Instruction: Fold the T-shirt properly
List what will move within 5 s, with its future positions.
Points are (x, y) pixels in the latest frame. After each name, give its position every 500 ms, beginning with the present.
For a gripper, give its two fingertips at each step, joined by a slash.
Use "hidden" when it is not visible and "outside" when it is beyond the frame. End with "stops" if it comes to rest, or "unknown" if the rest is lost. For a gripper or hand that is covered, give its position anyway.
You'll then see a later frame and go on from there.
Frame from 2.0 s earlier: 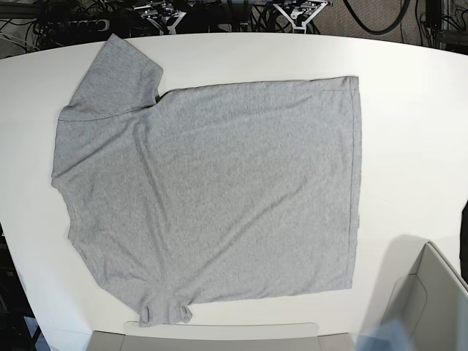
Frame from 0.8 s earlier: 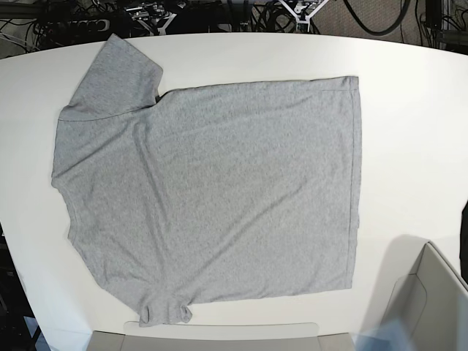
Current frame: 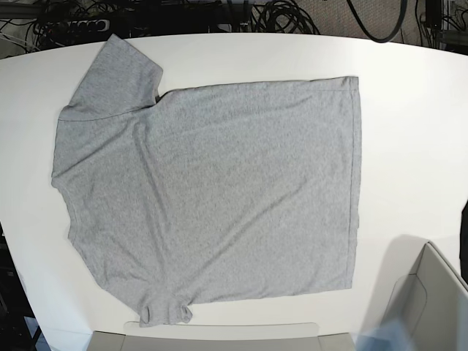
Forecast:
robot's left gripper: outside outside outside (358, 17)/(347, 16) (348, 41)/(334, 39) (341, 55)/(327, 53) (342, 61)/(328, 59) (341, 68)/(328, 66) (343, 75)/(329, 73) (340, 89)/(329, 89) (354, 79)/(345, 79)
robot's right gripper: outside outside outside (92, 32)/(79, 33) (88, 31)/(79, 28) (83, 58)/(76, 52) (100, 70)/(94, 65) (86, 69)/(80, 62) (93, 80)/(87, 73) stops

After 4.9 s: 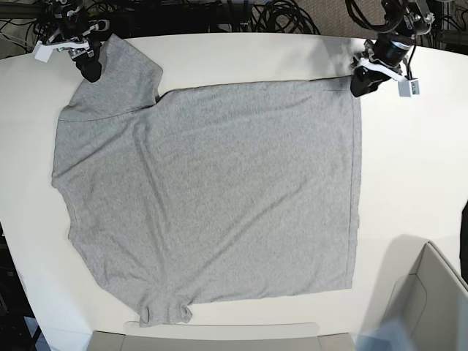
grey T-shirt: (205, 187) (205, 187) (205, 187) (209, 180) (210, 178) (211, 175) (212, 176) (215, 190) (216, 201) (216, 206) (216, 208)
robot's left gripper: (358, 85)/(349, 86) (349, 81)/(340, 82) (337, 88)/(332, 88) (360, 81)/(360, 82) (365, 64)/(364, 64) (370, 73)/(369, 73) (377, 92)/(376, 92) (385, 116)/(384, 117) (378, 144)/(377, 145) (372, 164)/(371, 164) (363, 178)/(362, 178)
robot's right gripper: (94, 77)/(89, 70) (97, 78)/(92, 70) (106, 74)/(104, 72) (94, 64)/(93, 63) (86, 58)/(86, 57) (73, 69)/(72, 69) (69, 88)/(69, 88) (64, 128)/(64, 128) (58, 153)/(57, 153) (69, 168)/(68, 168) (76, 187)/(75, 187)

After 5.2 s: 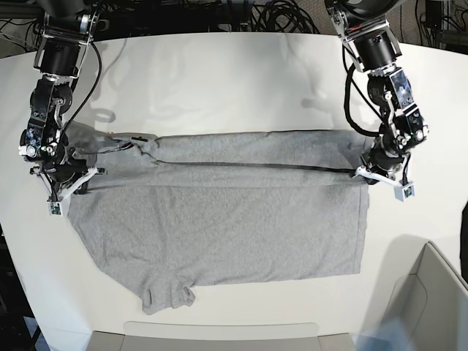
grey T-shirt: (216, 208) (216, 210) (216, 212) (216, 214) (216, 214) (216, 214) (216, 214) (216, 214) (216, 214) (216, 207) (216, 199)
robot's left gripper: (363, 176)/(362, 176) (360, 183)/(359, 184) (362, 190)/(361, 190) (361, 190)/(352, 193) (383, 192)/(370, 196) (380, 166)/(367, 169) (377, 166)/(364, 169) (369, 165)/(354, 166) (375, 146)/(361, 149) (362, 149)/(347, 150) (355, 145)/(354, 146)
robot's right gripper: (82, 189)/(81, 189) (81, 199)/(80, 199) (86, 224)/(85, 224) (89, 220)/(84, 219) (87, 229)/(72, 225) (52, 170)/(41, 164) (57, 153)/(48, 146) (67, 164)/(59, 157) (71, 165)/(62, 159) (74, 167)/(65, 162) (74, 167)/(73, 166)

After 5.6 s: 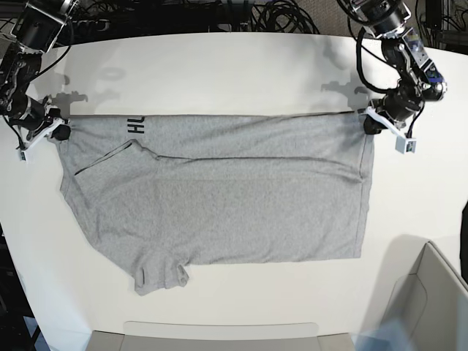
grey T-shirt: (216, 189) (230, 167) (242, 150) (244, 141) (244, 138) (244, 135) stops
robot's left gripper: (365, 111)/(364, 111) (379, 78)/(378, 78) (391, 58)/(390, 58) (395, 51)/(394, 51) (401, 51)/(393, 50) (407, 48)/(397, 47) (415, 57)/(400, 54) (420, 73)/(403, 71) (412, 136)/(406, 135) (373, 159)/(369, 158) (373, 160)/(369, 159)
robot's right gripper: (66, 134)/(64, 133) (87, 106)/(85, 106) (88, 92)/(86, 91) (87, 83)/(85, 83) (78, 74)/(67, 74) (78, 75)/(67, 76) (78, 76)/(66, 76) (63, 97)/(50, 98) (102, 158)/(88, 162) (158, 189)/(146, 194) (145, 147)/(133, 151)

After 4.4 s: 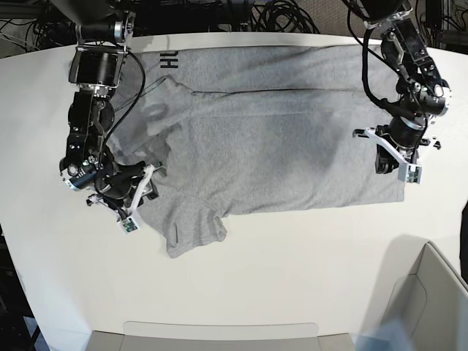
robot's left gripper: (374, 162)/(371, 161) (373, 160)/(369, 159) (371, 160)/(368, 159) (371, 158)/(367, 157) (371, 158)/(367, 157) (367, 152)/(363, 151) (380, 192)/(361, 191) (376, 191)/(360, 189) (388, 199)/(373, 198) (382, 194)/(367, 194) (362, 197)/(360, 197)
robot's right gripper: (152, 194)/(139, 199) (157, 160)/(145, 164) (134, 175)/(120, 179) (132, 228)/(120, 229) (155, 215)/(143, 216) (148, 210)/(148, 210) (143, 209)/(143, 209) (142, 208)/(142, 208) (143, 206)/(142, 206) (143, 204)/(142, 204) (142, 208)/(142, 208)

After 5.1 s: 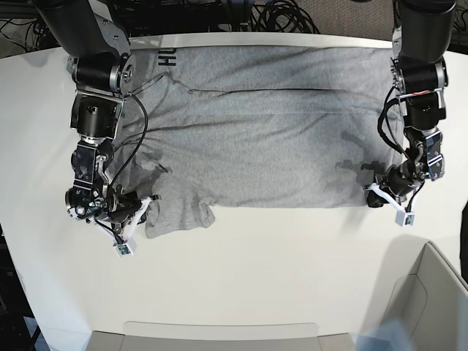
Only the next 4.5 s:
grey T-shirt: (238, 129) (237, 132) (235, 129) (234, 120) (235, 112) (235, 105) (235, 102) stops
robot's left gripper: (361, 196)/(360, 196) (378, 194)/(377, 194) (385, 183)/(383, 183) (385, 160)/(383, 160) (390, 161)/(388, 160) (389, 143)/(387, 142) (403, 140)/(402, 139) (402, 114)/(400, 114) stops
robot's right gripper: (141, 215)/(141, 215) (137, 233)/(137, 233) (135, 226)/(135, 226) (126, 209)/(126, 209) (115, 193)/(115, 193) (99, 168)/(99, 168) (88, 156)/(87, 156) (70, 123)/(70, 123) (116, 136)/(116, 136) (134, 158)/(119, 164)

